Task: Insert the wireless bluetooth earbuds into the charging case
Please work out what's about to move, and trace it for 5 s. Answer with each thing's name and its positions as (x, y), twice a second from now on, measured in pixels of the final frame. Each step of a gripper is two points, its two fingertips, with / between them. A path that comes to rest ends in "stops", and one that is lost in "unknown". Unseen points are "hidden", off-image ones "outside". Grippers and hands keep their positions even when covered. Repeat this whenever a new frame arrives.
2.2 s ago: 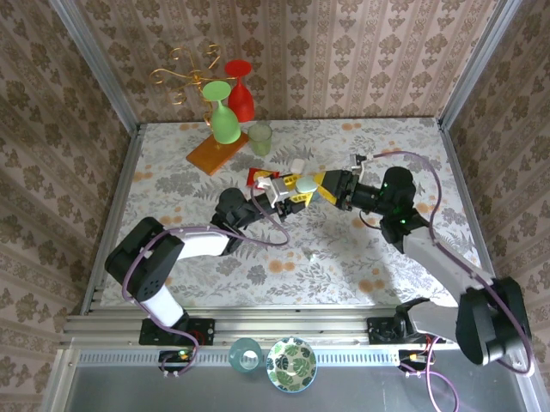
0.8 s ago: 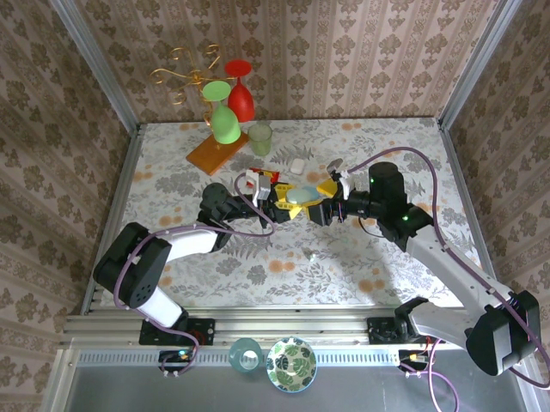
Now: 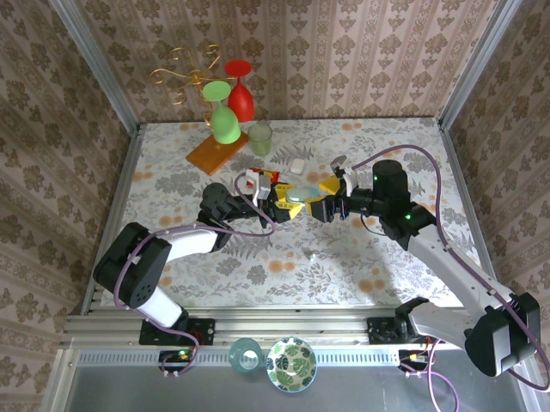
robot's left gripper: (300, 195)/(301, 205) (300, 195)/(301, 206) (301, 200)/(301, 210) (302, 201)/(302, 212) (304, 200)/(304, 210) stops
robot's right gripper: (307, 200)/(320, 185) (308, 196)/(320, 182) (309, 188)/(318, 179) (306, 190)/(308, 187) (308, 189)/(308, 188) (310, 187)/(310, 186) (313, 185)/(314, 184) (310, 188)/(311, 187) stops

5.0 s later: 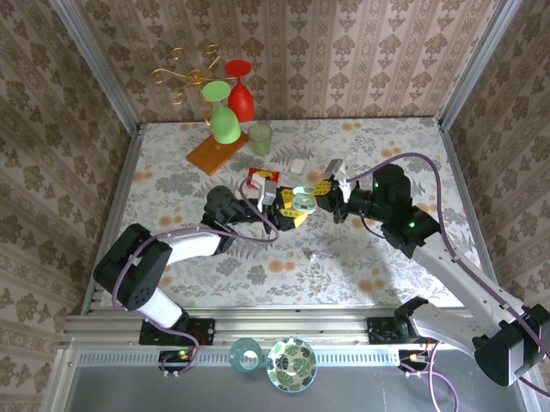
mint green charging case: (303, 200) (303, 200) (296, 196) (289, 193) (288, 193) (289, 194) (290, 194) (290, 194) (286, 194) (280, 194) (279, 193)
robot's left gripper: (306, 201)/(306, 214) (306, 202)/(306, 213) (302, 199)/(303, 209) (289, 196)/(291, 205) (288, 195)/(290, 205) (290, 197)/(292, 207) (290, 197)/(292, 207) (290, 197)/(292, 207) (284, 196)/(286, 205) stops
robot's right gripper: (311, 191)/(311, 190) (311, 191)/(311, 190) (308, 198)/(318, 182) (329, 194)/(345, 182) (336, 219)/(354, 219) (330, 232)/(349, 231) (330, 235)/(347, 234) (334, 240)/(351, 239) (342, 236)/(352, 234) (339, 237)/(346, 236) (340, 241)/(346, 239)

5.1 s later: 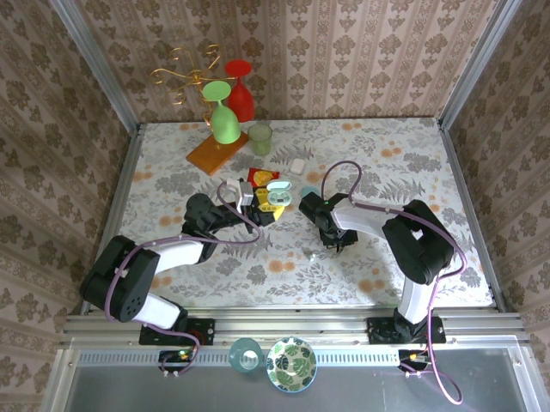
robot's right gripper: (341, 241)/(347, 240) (334, 226)/(339, 226) (320, 207)/(324, 209) (308, 201)/(310, 202) (290, 197)/(292, 196) (290, 195)/(292, 194) (290, 195)/(293, 194) (289, 197)/(294, 196) (295, 197)/(310, 192) (317, 221)/(334, 222) (297, 250)/(313, 251)

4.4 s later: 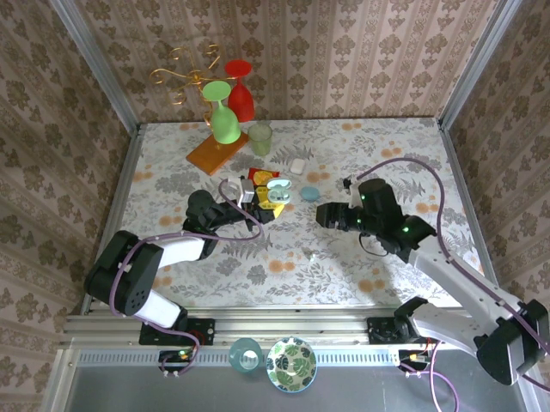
robot's right gripper: (317, 211)/(335, 211) (299, 252)/(314, 253) (295, 250)/(308, 250) (286, 248)/(299, 247) (311, 243)/(320, 248) (310, 251)/(317, 256) (307, 254)/(312, 259) (307, 255)/(311, 259) (310, 245)/(314, 248) (308, 216)/(313, 217) (290, 195)/(294, 196)

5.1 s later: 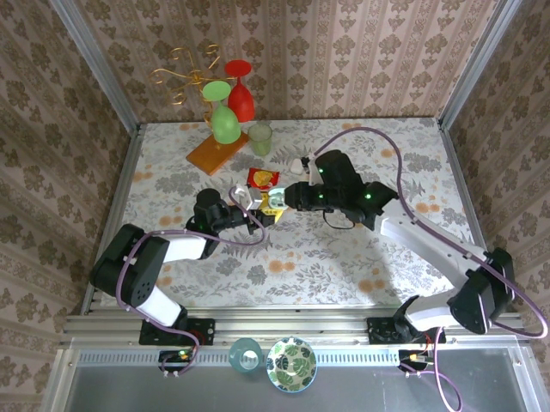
mint green charging case: (278, 198) (279, 199) (278, 201) (278, 201) (279, 202) (279, 201) (278, 196) (278, 190) (286, 189) (306, 203) (316, 215)
robot's left gripper: (278, 200)/(281, 209) (278, 201)/(281, 210) (279, 202)/(282, 212) (279, 203)/(282, 212) (279, 201)/(282, 211) (279, 201)/(282, 211) (279, 195)/(283, 205) (279, 189)/(283, 198) (277, 182)/(285, 200) (269, 190)/(283, 220) (268, 206)/(280, 235)
robot's right gripper: (285, 196)/(290, 196) (276, 202)/(280, 202) (275, 203)/(279, 203) (272, 206)/(280, 205) (282, 186)/(295, 185) (282, 187)/(294, 186) (292, 182)/(305, 189) (280, 185)/(283, 195) (281, 186)/(282, 191) (310, 194)/(313, 198) (316, 213)/(321, 218)

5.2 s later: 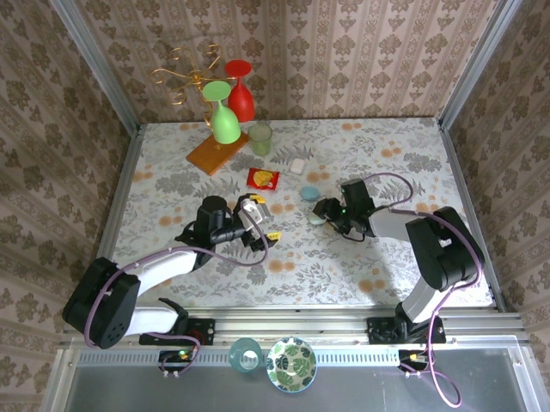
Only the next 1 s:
robot's left gripper: (265, 203)/(279, 231) (194, 181)/(224, 191) (167, 197)/(197, 198)
robot's right gripper: (316, 211)/(326, 220) (341, 188)/(370, 193) (371, 196)/(401, 197)

